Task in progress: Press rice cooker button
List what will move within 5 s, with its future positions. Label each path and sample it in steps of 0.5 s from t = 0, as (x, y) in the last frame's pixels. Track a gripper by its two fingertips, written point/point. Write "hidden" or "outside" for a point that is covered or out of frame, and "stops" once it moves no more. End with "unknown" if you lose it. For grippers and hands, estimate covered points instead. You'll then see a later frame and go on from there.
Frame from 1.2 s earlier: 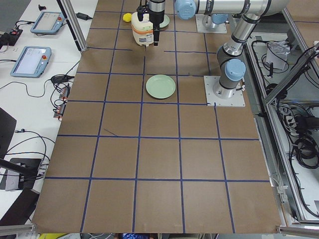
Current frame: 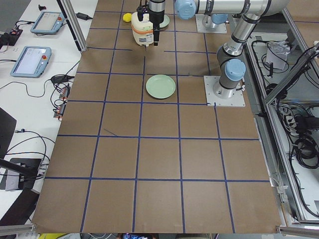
left gripper: (148, 9)/(149, 9) (147, 9)/(149, 9) (147, 10)/(148, 10) (145, 11)/(147, 11) (145, 12)/(146, 12) (144, 13)/(145, 13) stops

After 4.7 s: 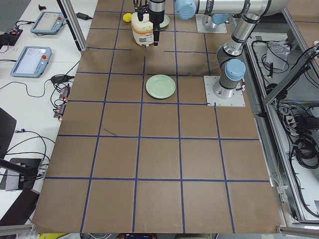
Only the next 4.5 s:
white rice cooker lid: (143, 20) (143, 20) (143, 20) (142, 18) (142, 17) (142, 16) (143, 14) stops
left gripper: (143, 16)/(144, 16) (143, 14)/(145, 14) (144, 13)/(146, 13) (145, 11)/(147, 11) (146, 10)/(147, 10) stops

